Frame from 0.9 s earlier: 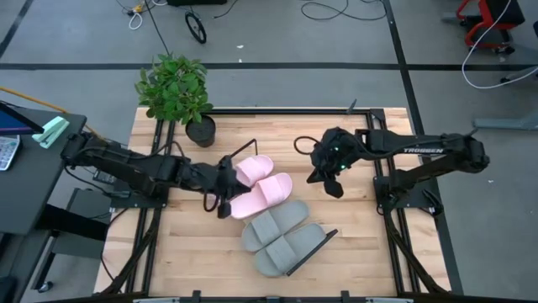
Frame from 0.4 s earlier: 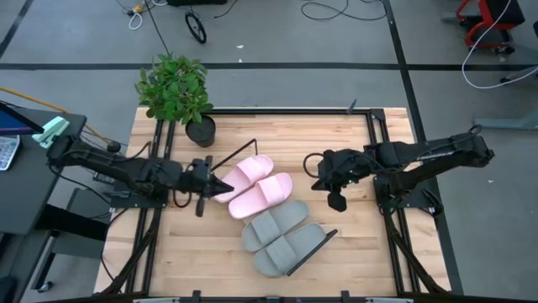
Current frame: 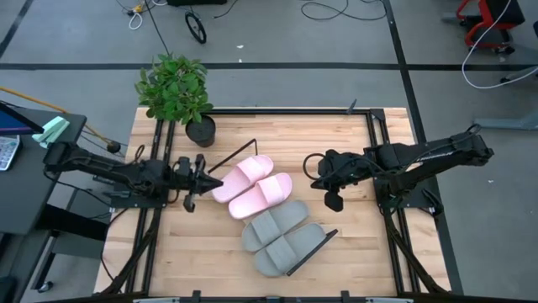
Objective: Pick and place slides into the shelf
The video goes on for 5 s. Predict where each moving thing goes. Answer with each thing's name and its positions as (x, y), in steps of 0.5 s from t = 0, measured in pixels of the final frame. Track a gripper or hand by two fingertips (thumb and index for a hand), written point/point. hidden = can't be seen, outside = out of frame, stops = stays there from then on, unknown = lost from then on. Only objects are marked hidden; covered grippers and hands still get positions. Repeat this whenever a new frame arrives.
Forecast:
robot's left gripper: (223, 183)/(223, 183) (221, 186)/(221, 186) (212, 178)/(212, 178) (205, 173)/(205, 173) (207, 174)/(207, 174) stops
robot's right gripper: (311, 188)/(311, 188) (310, 187)/(310, 187) (310, 186)/(310, 186) (309, 181)/(309, 181) (309, 181)/(309, 181) (309, 181)/(309, 181) (319, 179)/(319, 179) (331, 177)/(331, 177) (340, 175)/(340, 175) (339, 178)/(339, 178) (337, 187)/(337, 187)

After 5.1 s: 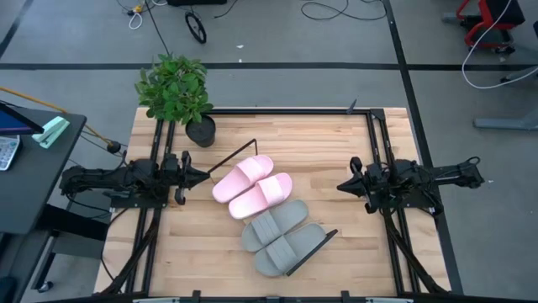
human hand: outside outside outside outside (15, 296)/(8, 288) (14, 297)/(11, 285) (8, 297)/(6, 285) (6, 283)/(10, 281) (6, 275)/(14, 279) stops

